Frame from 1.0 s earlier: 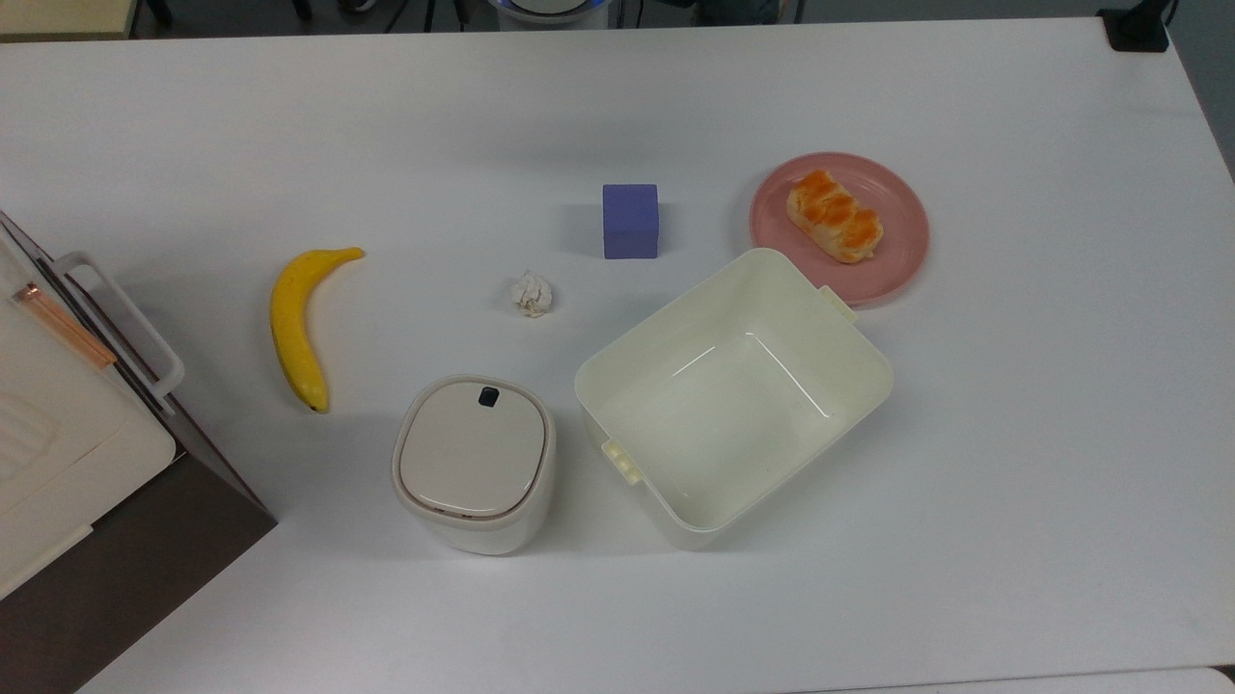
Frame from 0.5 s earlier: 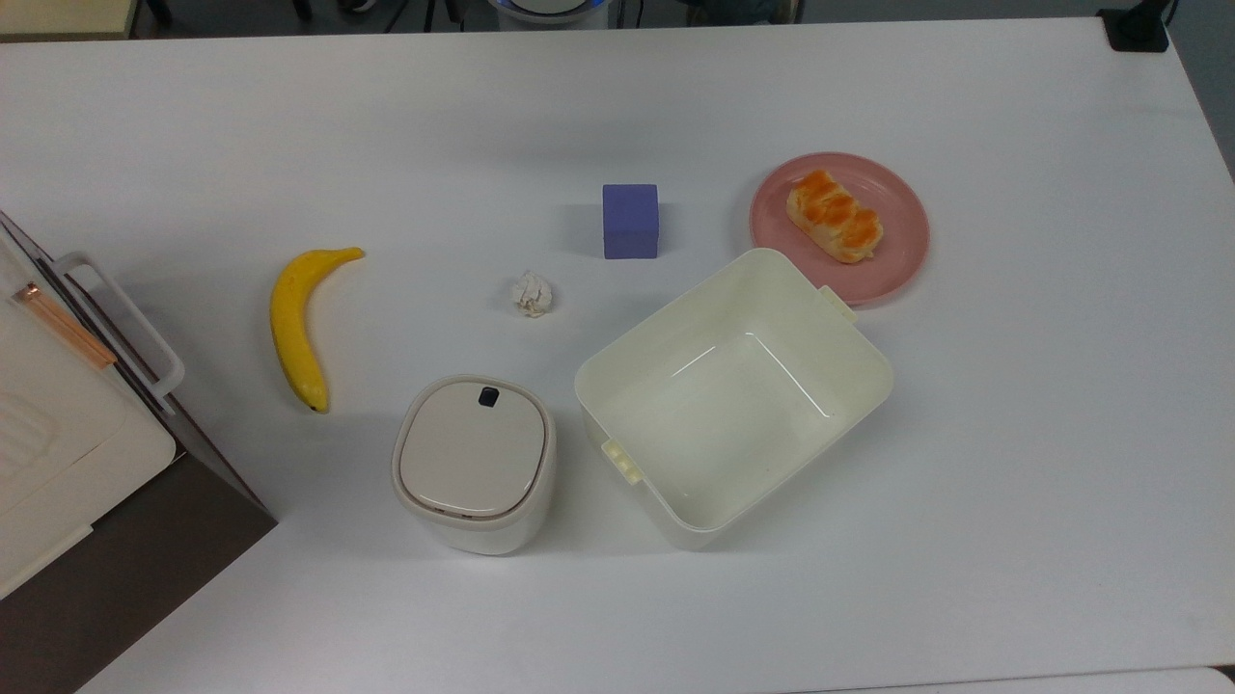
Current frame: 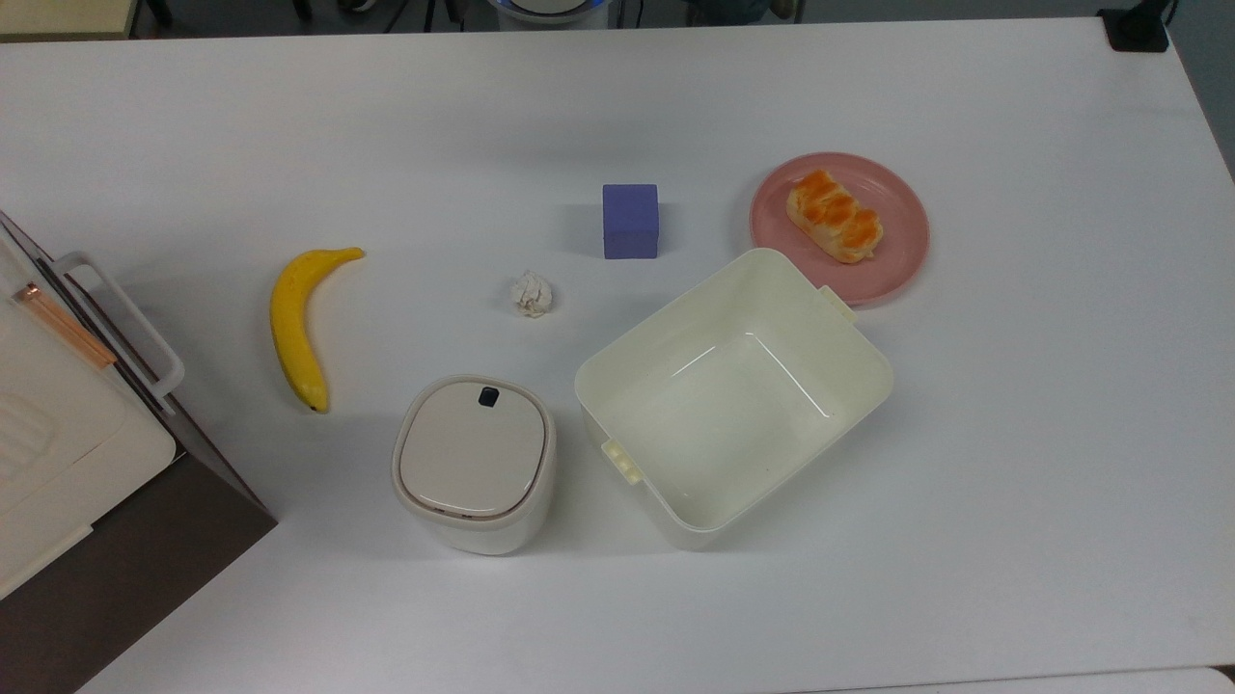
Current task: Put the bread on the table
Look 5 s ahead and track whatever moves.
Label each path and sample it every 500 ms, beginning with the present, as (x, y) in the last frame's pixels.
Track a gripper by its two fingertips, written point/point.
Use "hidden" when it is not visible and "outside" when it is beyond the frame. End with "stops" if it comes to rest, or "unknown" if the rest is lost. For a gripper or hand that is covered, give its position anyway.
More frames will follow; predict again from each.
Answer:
gripper: outside/(458, 15) outside/(459, 15) outside/(458, 16) (354, 3)/(460, 23) (479, 77)/(581, 89) (649, 116)/(737, 110) (747, 112)/(811, 98) (751, 155)/(805, 137) (786, 168)/(837, 145) (805, 220)/(849, 191) (814, 220)/(830, 209)

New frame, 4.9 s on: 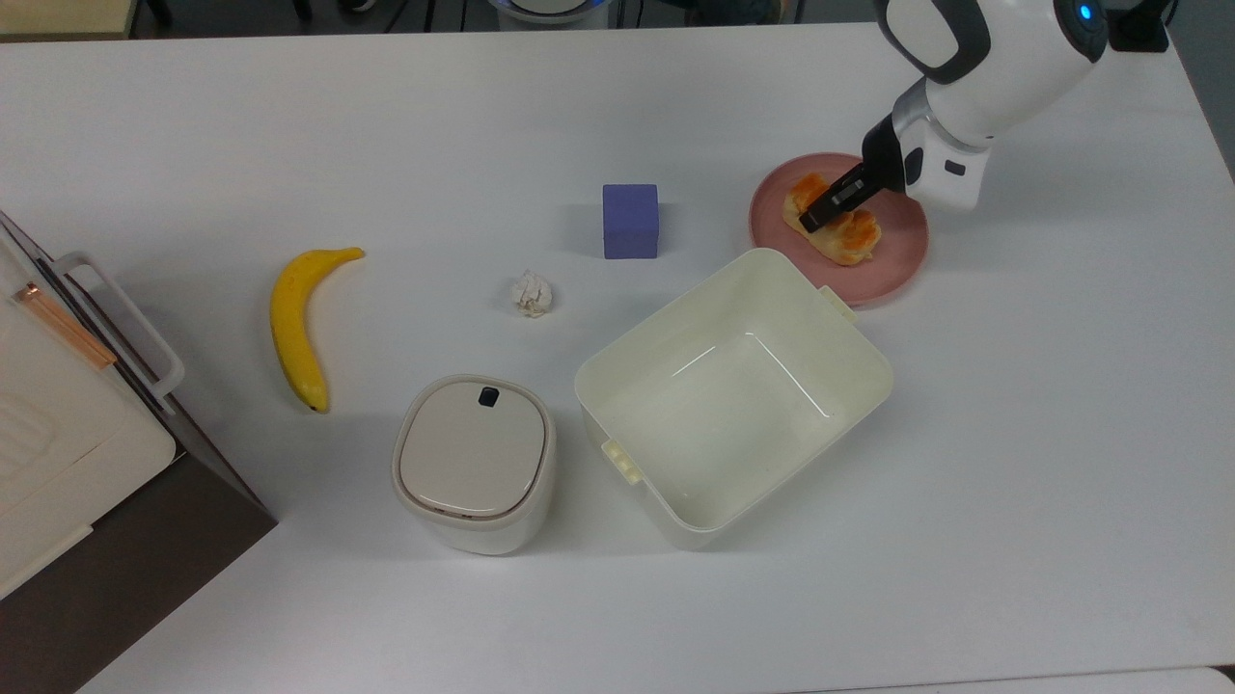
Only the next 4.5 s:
golden bread roll: (832, 220) (835, 208) (686, 175) (581, 182) (510, 190) (494, 202) stops
gripper: (810, 222)/(831, 208) (823, 212)/(833, 206) (666, 167)/(676, 166) (535, 175)/(546, 176) (491, 173)/(501, 174) (459, 178)/(489, 180) (431, 174)/(511, 179) (404, 177)/(492, 190) (350, 90)/(454, 107) (339, 8)/(451, 20)

